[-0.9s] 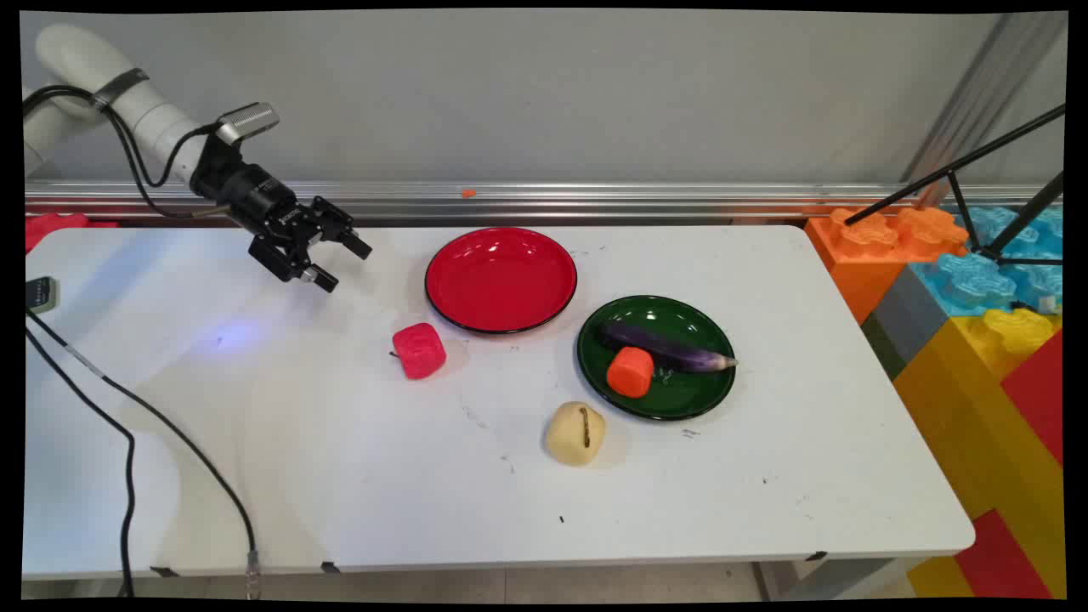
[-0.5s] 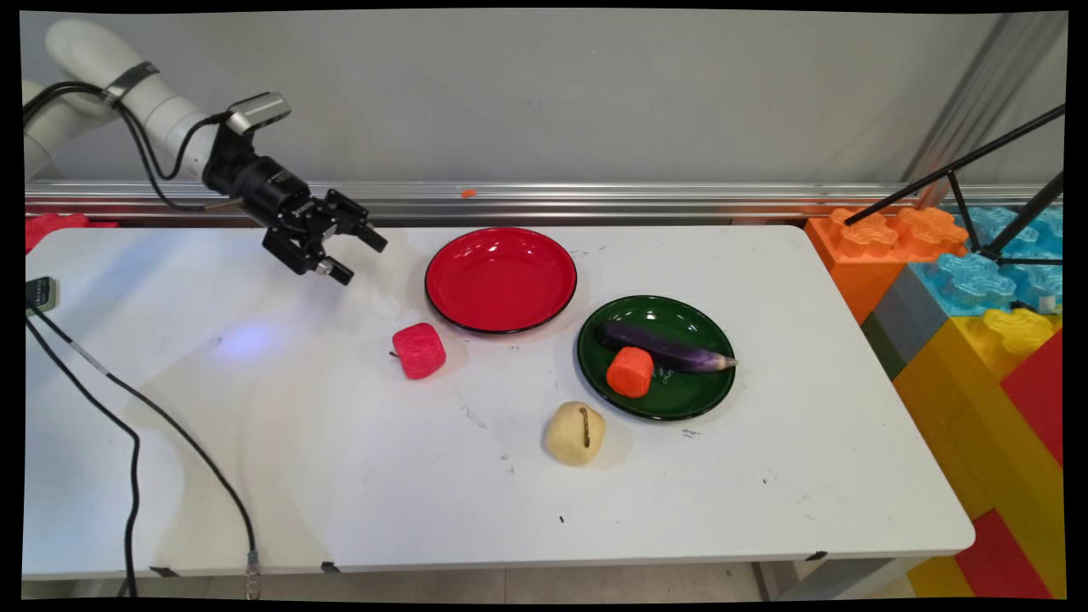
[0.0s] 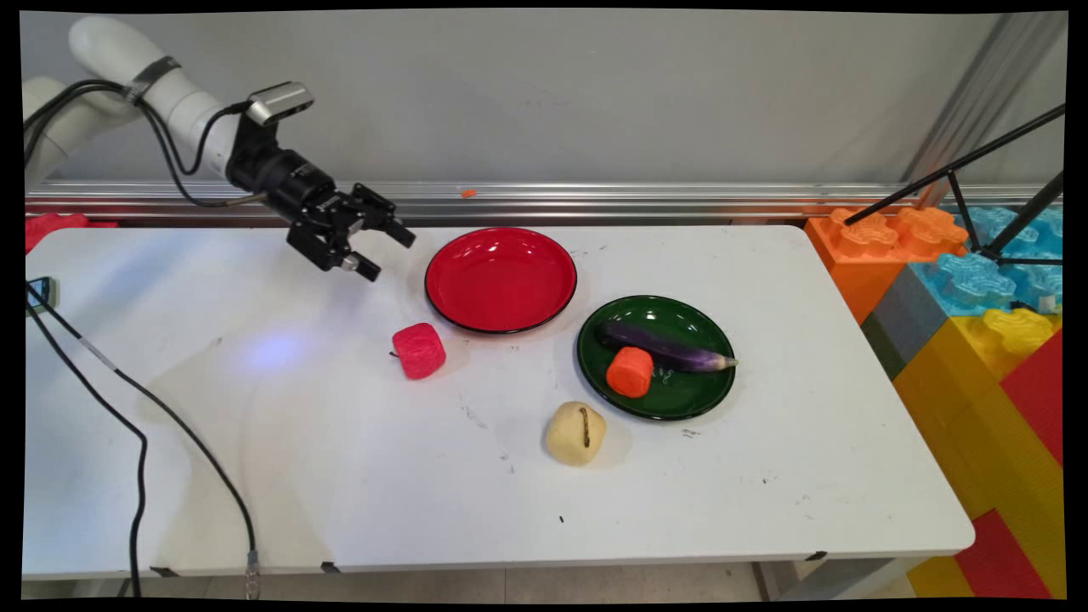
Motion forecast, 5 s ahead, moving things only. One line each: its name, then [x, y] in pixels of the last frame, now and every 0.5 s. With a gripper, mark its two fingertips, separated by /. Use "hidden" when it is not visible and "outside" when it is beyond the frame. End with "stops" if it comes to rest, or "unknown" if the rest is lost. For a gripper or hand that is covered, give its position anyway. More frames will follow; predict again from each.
black robot gripper: [377, 275]/[411, 241] [427, 287]/[461, 252] [485, 310]/[516, 271] [534, 337]/[560, 297] [563, 354]/[586, 314] [585, 366]/[607, 327] [605, 379]/[627, 340] [618, 386]/[640, 347] [629, 390]/[647, 355] [639, 385]/[651, 363] [631, 372]/[643, 352]

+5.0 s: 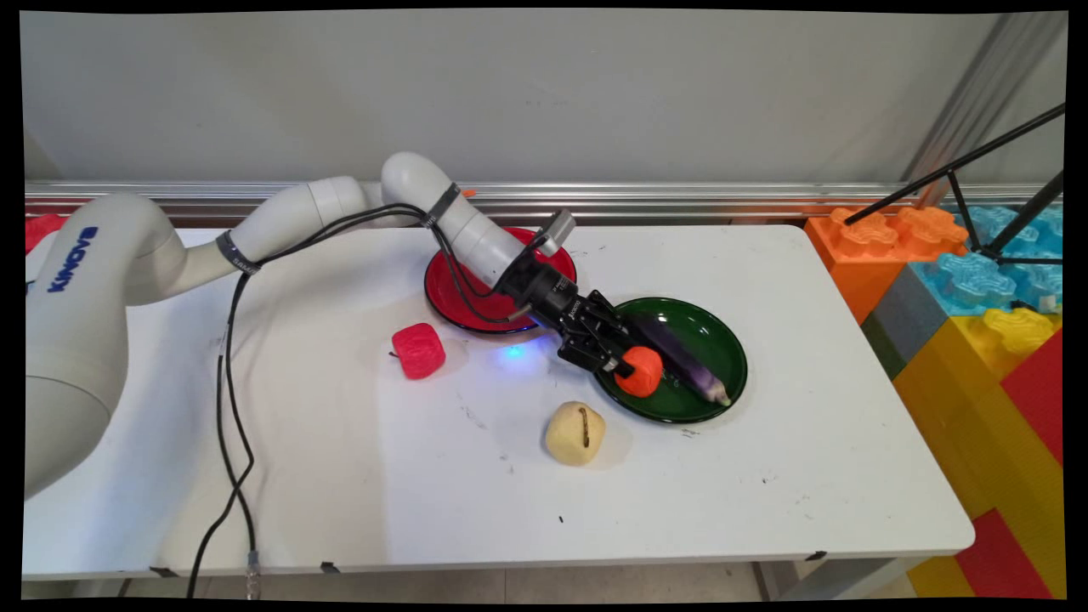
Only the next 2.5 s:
orange toy pepper: [637, 371] [639, 340] [586, 338] [529, 338] [483, 345] [496, 349]
black robot gripper: [631, 372]/[643, 352] [631, 342]/[643, 323] [575, 339]/[589, 319] [516, 339]/[531, 317] [468, 343]/[486, 321] [482, 350]/[498, 326]

